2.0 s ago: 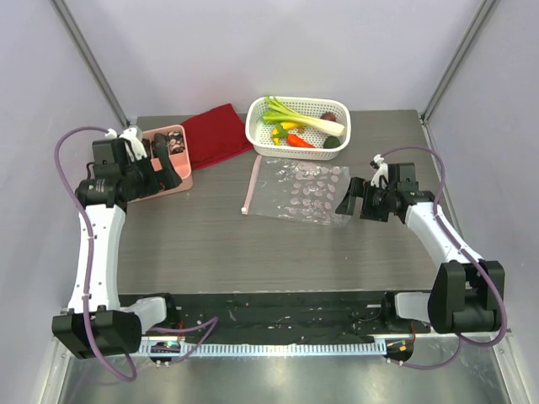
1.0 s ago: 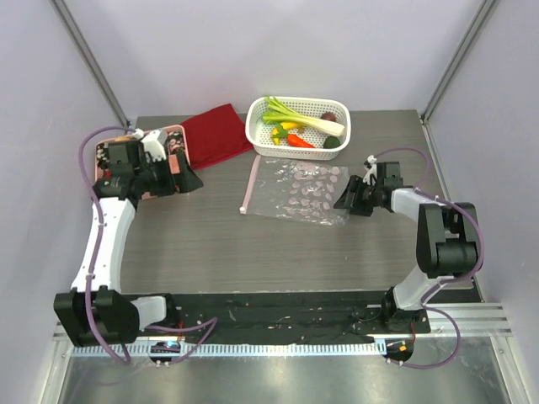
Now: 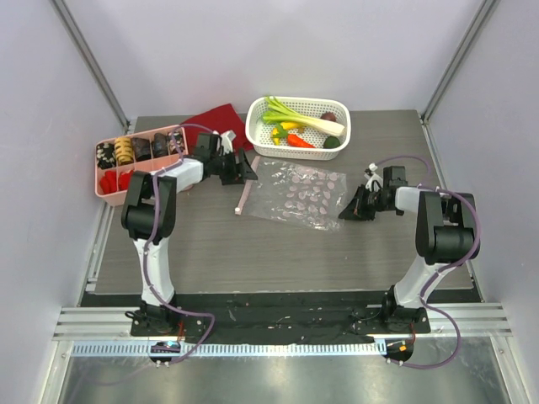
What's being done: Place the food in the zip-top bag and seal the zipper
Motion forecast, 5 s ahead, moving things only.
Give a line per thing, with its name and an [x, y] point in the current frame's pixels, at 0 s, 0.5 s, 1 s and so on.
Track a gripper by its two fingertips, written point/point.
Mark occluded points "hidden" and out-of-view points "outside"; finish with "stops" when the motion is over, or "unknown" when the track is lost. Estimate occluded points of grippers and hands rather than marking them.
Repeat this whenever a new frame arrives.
clear zip-top bag with pink dots: [293, 194] [295, 194] [284, 195] [272, 205] [275, 220] [269, 226] [277, 196] [274, 181] [243, 182] [231, 187] [226, 181]
left gripper: [257, 178]/[243, 183] [267, 178]/[262, 180] [272, 162]/[271, 164] [280, 176]/[280, 177] [291, 202]/[291, 204] [292, 203]/[292, 204] [248, 177]/[228, 184] [235, 151]/[214, 159] [233, 150]/[218, 159] [241, 158]/[232, 166] [226, 157]/[224, 159]
right gripper: [339, 216]/[341, 218] [339, 216]/[341, 218] [356, 191]/[372, 194] [348, 175]/[373, 178] [311, 182]/[331, 184] [302, 190]/[308, 191] [298, 171]/[300, 172] [271, 160]/[272, 162] [245, 158]/[247, 159] [238, 161]/[240, 163] [242, 165]/[244, 166]

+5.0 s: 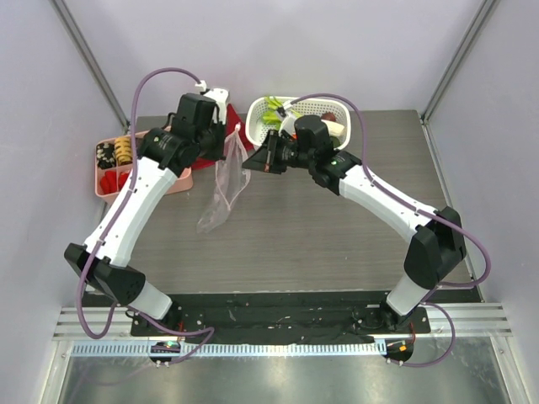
clear zip-top bag with pink dots: [226, 181] [213, 186] [211, 188] [211, 190] [209, 189] [211, 187] [226, 183] [234, 180] [236, 171] [236, 162] [234, 160]
celery stalk: [302, 119] [302, 119] [302, 119] [302, 118] [303, 110] [320, 64] [290, 56] [269, 85] [267, 92] [264, 102] [259, 115]
left gripper: [226, 157]/[224, 158] [228, 159]/[226, 161] [231, 162]/[229, 164] [233, 166]/[231, 168] [228, 164]/[226, 166] [230, 160]/[228, 162] [243, 147]/[242, 149] [247, 142]/[246, 143] [249, 134]/[249, 135] [250, 128]/[249, 130] [249, 125]/[249, 126]
right gripper: [242, 165]/[244, 167] [280, 143]/[294, 151] [290, 122]/[306, 135] [295, 120]/[304, 131] [300, 111]/[306, 122] [325, 70]/[333, 87] [291, 65]/[299, 87] [267, 95]/[275, 119] [265, 101]/[271, 126] [263, 110]/[265, 136] [259, 122]/[257, 148]

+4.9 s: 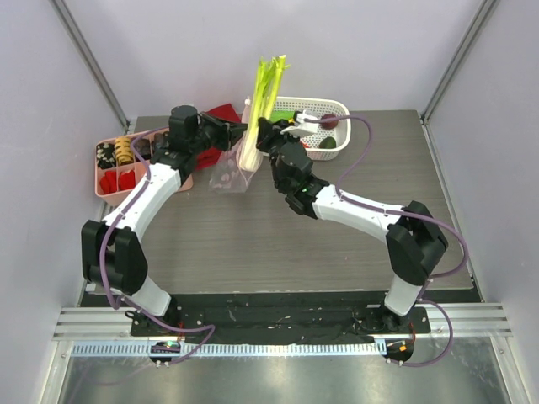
clear zip-top bag with pink dots: [235, 157] [230, 165] [226, 167] [225, 153] [227, 141] [224, 135] [224, 135] [223, 134] [222, 133] [224, 156] [225, 161]
celery stalk: [260, 113] [258, 121] [256, 126] [262, 124] [275, 129] [272, 141] [270, 143] [268, 144] [266, 145] [269, 160] [269, 166]
left gripper: [248, 125]/[248, 127] [251, 123]/[251, 125] [254, 118]/[254, 120] [255, 111]/[255, 113] [257, 108]/[257, 109] [257, 109]/[257, 110] [257, 109]/[257, 111] [257, 109]/[257, 111] [256, 112]/[256, 114] [255, 126]/[255, 127] [254, 129]/[254, 131]
right gripper: [259, 120]/[258, 146] [257, 127]/[257, 151] [255, 132]/[258, 155] [258, 134]/[268, 158] [281, 137]/[295, 158] [270, 153]/[288, 169] [269, 155]/[286, 169] [269, 154]/[286, 168] [269, 153]/[286, 166] [277, 148]/[296, 165] [296, 137]/[316, 154]

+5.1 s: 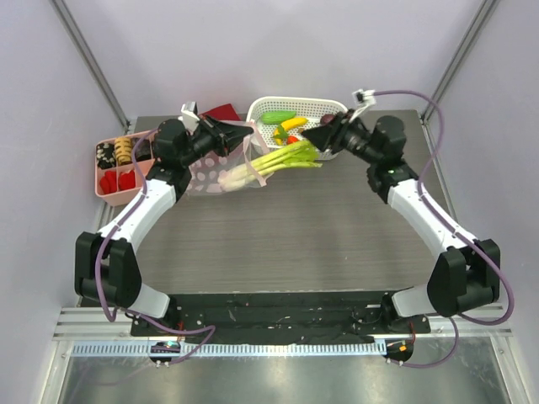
clear zip-top bag with pink dots: [225, 160] [225, 156] [226, 153] [231, 153] [236, 142] [235, 141] [235, 145] [242, 170] [261, 186] [253, 175] [258, 190]
celery stalk: [269, 166] [268, 162] [274, 159] [283, 163] [279, 170] [278, 171] [276, 179] [281, 193] [264, 208] [266, 197] [269, 210]
left gripper: [254, 129]/[254, 130] [254, 127]/[254, 129] [257, 124]/[257, 126] [262, 125]/[262, 127] [264, 127]/[264, 129] [266, 130]/[266, 132] [271, 137]/[271, 139] [271, 151]/[271, 152] [253, 164]/[252, 165] [239, 156]/[238, 158] [242, 167]/[241, 169]
right gripper: [302, 133]/[322, 151] [334, 180]/[355, 200] [304, 173]/[327, 192] [285, 148]/[313, 168] [281, 150]/[305, 167] [279, 153]/[300, 168] [276, 162]/[295, 175] [277, 170]/[283, 174] [275, 187]/[277, 189] [278, 153]/[280, 155] [276, 148]/[278, 150]

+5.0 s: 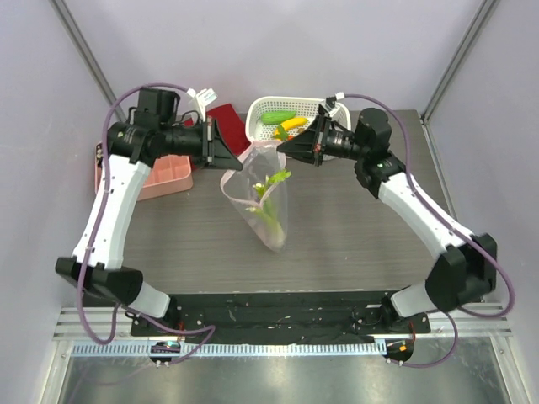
clear zip-top bag with pink dots: [259, 191] [259, 174] [251, 170] [239, 190] [238, 202] stops
celery stalk: [269, 210] [265, 183] [256, 174] [238, 197] [234, 208] stops
orange carrot: [293, 141] [293, 141] [293, 141] [293, 141] [293, 141] [293, 141] [293, 141] [293, 141] [294, 141] [301, 139] [323, 101]
left gripper: [243, 167]/[242, 169] [242, 136]/[241, 138] [234, 133]/[233, 135] [224, 155]/[221, 156] [238, 162]/[220, 164] [252, 164]/[236, 165] [242, 167]/[239, 168] [244, 163]/[242, 165] stops
right gripper: [276, 148]/[278, 150] [279, 129]/[281, 131] [273, 133]/[275, 135] [266, 157]/[268, 159] [267, 162]/[268, 164] [257, 159]/[259, 161] [269, 142]/[291, 150] [300, 120]/[320, 129] [294, 140]/[306, 144] [298, 139]/[307, 144] [318, 96]/[329, 104]

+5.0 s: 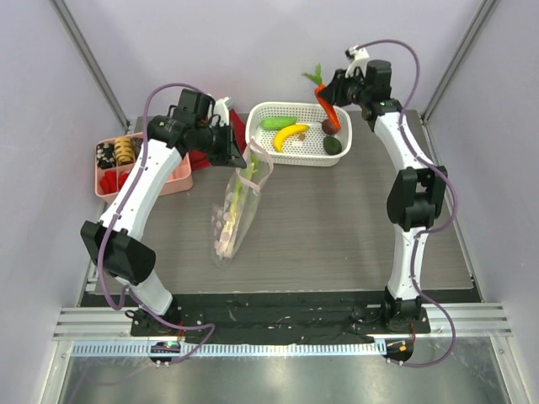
clear zip-top bag with pink dots: [240, 202] [240, 202] [236, 201] [236, 200] [241, 194] [240, 197] [238, 198] [238, 198] [239, 198] [240, 196] [242, 190]
orange carrot: [324, 99] [298, 93] [253, 133] [248, 162] [247, 190] [247, 194] [246, 197] [246, 197] [246, 197] [247, 196] [249, 193]
dark green avocado: [332, 146] [331, 146] hidden [331, 146] hidden [331, 146] [331, 146] [327, 144] [315, 119] [288, 109] [262, 146]
left gripper: [247, 166]/[245, 167] [247, 165]/[245, 166] [245, 160]/[243, 162] [243, 159]/[241, 160] [243, 158]/[241, 160] [243, 161]/[242, 162] [242, 162]/[240, 164] [241, 162]/[239, 163] [241, 163]/[239, 164] [240, 161]/[239, 163] [239, 158]/[238, 159]
right gripper: [319, 93]/[330, 102] [295, 83]/[309, 100] [250, 121]/[264, 140] [246, 141]/[262, 158] [267, 128]/[285, 147] [304, 134]/[321, 138] [321, 145]/[335, 152] [317, 147]/[332, 151] [308, 115]/[322, 125] [281, 102]/[296, 117] [253, 140]/[271, 149]

